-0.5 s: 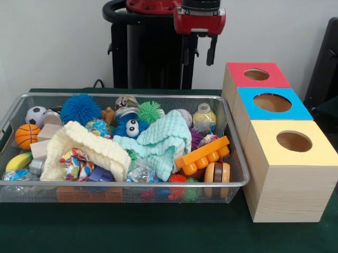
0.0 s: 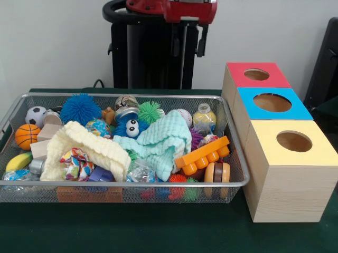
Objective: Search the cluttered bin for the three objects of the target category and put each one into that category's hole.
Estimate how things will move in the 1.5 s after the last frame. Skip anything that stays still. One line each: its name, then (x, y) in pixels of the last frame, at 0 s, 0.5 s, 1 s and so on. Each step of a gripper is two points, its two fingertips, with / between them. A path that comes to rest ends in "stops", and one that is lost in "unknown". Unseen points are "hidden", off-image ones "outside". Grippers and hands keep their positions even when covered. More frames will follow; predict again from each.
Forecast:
robot gripper: (175, 56)/(200, 56) (144, 69)/(169, 71) (126, 88)/(150, 87) (111, 99)/(135, 100)

